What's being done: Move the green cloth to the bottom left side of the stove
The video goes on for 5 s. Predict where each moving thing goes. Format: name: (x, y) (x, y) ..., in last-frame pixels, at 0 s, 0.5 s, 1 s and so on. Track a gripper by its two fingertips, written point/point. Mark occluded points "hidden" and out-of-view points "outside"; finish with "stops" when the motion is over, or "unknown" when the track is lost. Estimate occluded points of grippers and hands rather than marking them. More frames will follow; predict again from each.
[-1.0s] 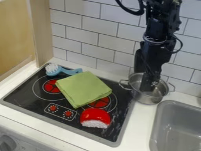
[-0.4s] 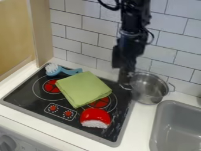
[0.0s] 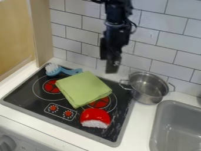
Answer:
green cloth: (83, 89) (83, 89) (83, 89) (83, 89) (83, 89) (79, 88) (73, 86) (65, 86) (50, 94) (41, 97) (41, 97)
blue dish brush: (62, 70) (62, 70) (62, 70) (62, 70) (62, 70) (61, 70) (60, 69) (59, 68) stops
black robot gripper: (111, 73)/(104, 59) (99, 76)/(92, 63) (90, 82)/(83, 69) (90, 88)/(84, 75) (90, 94)/(84, 81) (86, 93)/(80, 80) (80, 91)/(74, 78) (72, 90)/(66, 77) (57, 97)/(51, 84) (49, 99)/(43, 85) (50, 92)/(43, 78)

